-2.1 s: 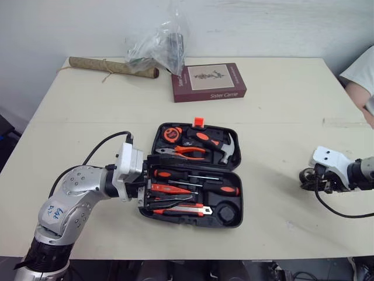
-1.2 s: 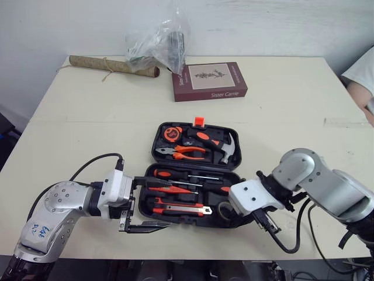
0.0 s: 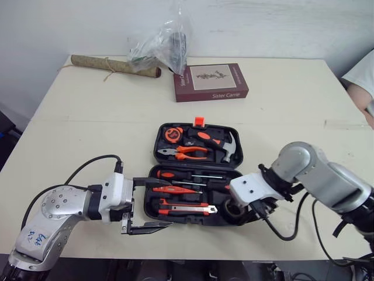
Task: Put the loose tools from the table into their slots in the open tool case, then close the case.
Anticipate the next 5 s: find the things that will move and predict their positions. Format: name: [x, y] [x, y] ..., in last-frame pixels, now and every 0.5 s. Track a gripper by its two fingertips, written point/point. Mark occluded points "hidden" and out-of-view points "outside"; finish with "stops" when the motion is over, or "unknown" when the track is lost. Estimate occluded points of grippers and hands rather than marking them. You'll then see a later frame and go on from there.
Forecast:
black tape roll: [234, 209] [233, 210] [232, 211] [230, 211] [226, 209] [230, 204] [230, 201] stops
black tool case with orange latch: [198, 175] [197, 175] [196, 175] [194, 174] [190, 174] [194, 171] [194, 168] [194, 169] [194, 169] [193, 168] [192, 166]
left gripper: [172, 184]/[174, 223] [162, 175]/[167, 211] [152, 167]/[161, 200] [145, 161]/[154, 186] [150, 165]/[150, 167] [155, 163]/[155, 166] [155, 159]/[155, 163] [133, 141]/[144, 148] [142, 138]/[148, 143] [154, 139]/[153, 142] [152, 136]/[152, 140]
right gripper: [235, 211]/[237, 221] [231, 207]/[233, 215] [228, 203]/[229, 209] [228, 195]/[229, 199] [241, 168]/[241, 171] [230, 164]/[230, 168] [230, 161]/[230, 164] [246, 149]/[237, 157] [238, 142]/[233, 148] [229, 141]/[229, 144] [229, 140]/[229, 143]

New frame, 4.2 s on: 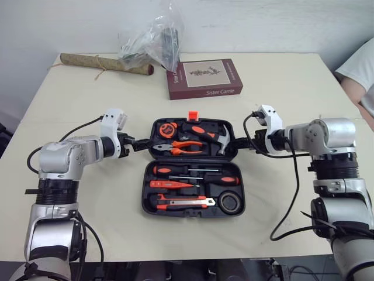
black tape roll: [230, 203] [228, 202] [227, 201] [230, 190] [236, 176] hidden hidden hidden hidden hidden hidden
black tool case with orange latch: [194, 169] [193, 167] [191, 165] [192, 159] [195, 157] [199, 187] [202, 190] [201, 188] [188, 173] [185, 167] [186, 167]
left gripper: [154, 141]/[154, 143] [153, 138]/[153, 141] [152, 135]/[151, 139] [149, 136]/[149, 139] [144, 143]/[145, 149] [131, 172]/[137, 190] [113, 154]/[120, 166] [158, 153]/[158, 155] [155, 166]/[155, 168] [176, 156]/[177, 159] [198, 153]/[198, 156]
right gripper: [228, 141]/[228, 145] [229, 140]/[229, 143] [229, 139]/[229, 142] [231, 135]/[231, 138] [236, 135]/[234, 141] [254, 157]/[245, 174] [268, 197]/[267, 202] [236, 216]/[236, 219] [222, 171]/[221, 174] [224, 158]/[224, 161] [224, 168]/[224, 171]

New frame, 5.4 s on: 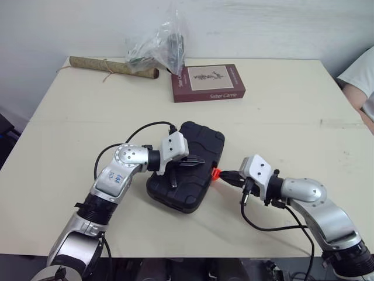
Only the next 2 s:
black tool case with orange latch: [186, 167] [182, 167] [179, 167] stops
left gripper: [204, 160]/[205, 162] [202, 162]/[202, 164] [200, 163]/[200, 166] [183, 161]/[186, 168] [152, 154]/[160, 170]
right gripper: [219, 173]/[219, 176] [212, 170]/[212, 173] [205, 167]/[205, 170] [217, 159]/[215, 168] [251, 146]/[245, 166]

